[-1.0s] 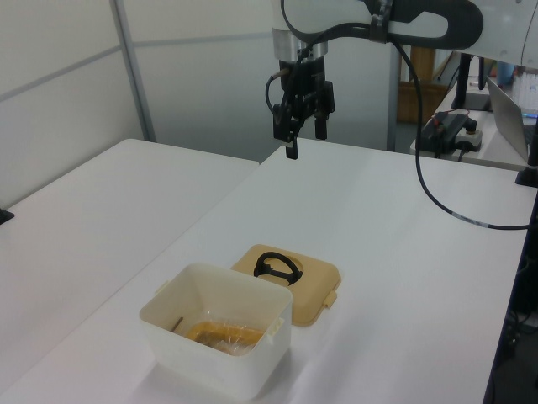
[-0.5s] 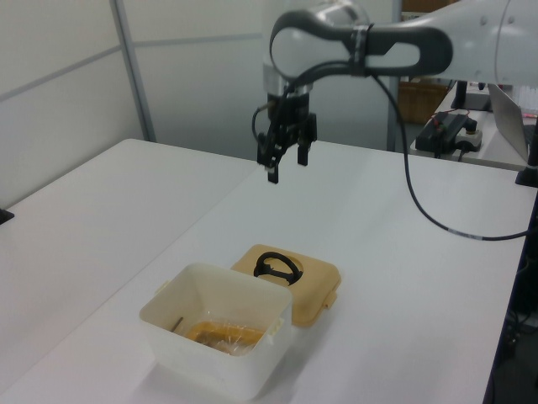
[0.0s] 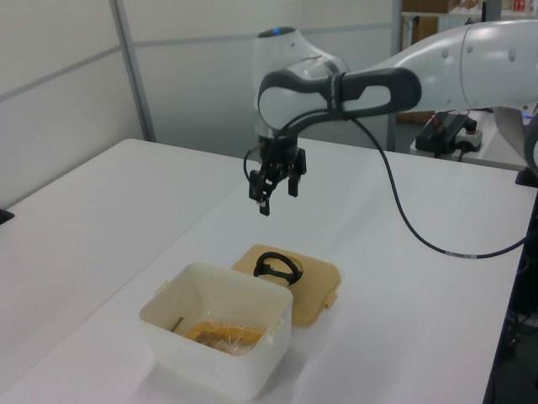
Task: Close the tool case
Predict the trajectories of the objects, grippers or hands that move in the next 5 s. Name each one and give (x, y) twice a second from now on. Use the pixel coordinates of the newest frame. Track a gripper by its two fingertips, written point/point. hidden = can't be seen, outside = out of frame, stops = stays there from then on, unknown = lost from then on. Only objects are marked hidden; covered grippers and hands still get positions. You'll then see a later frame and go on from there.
tan case lid with black handle: (280, 282) (280, 282) (280, 282) (280, 282) (279, 284) (282, 276) (291, 235) (275, 224) (250, 243) (234, 264) (227, 283)
gripper: (293, 197)/(266, 214) (284, 233)/(260, 253) (284, 242)/(261, 261) (284, 255)/(268, 270) (279, 262)/(274, 266) (281, 251)/(278, 254) (290, 211)/(287, 213) (276, 196)/(273, 198) (250, 219)/(247, 221) (234, 231)/(230, 233) (224, 254)/(221, 257)

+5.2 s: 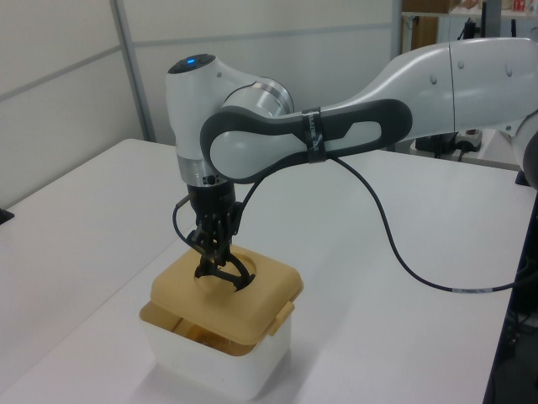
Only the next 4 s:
gripper: (224, 259)/(221, 262) (222, 268)/(219, 271) (226, 262)/(214, 274) (234, 251)/(205, 277) (251, 220)/(220, 248) (285, 185)/(256, 211) (308, 160)/(281, 183) (317, 155)/(291, 176) (323, 151)/(296, 172)

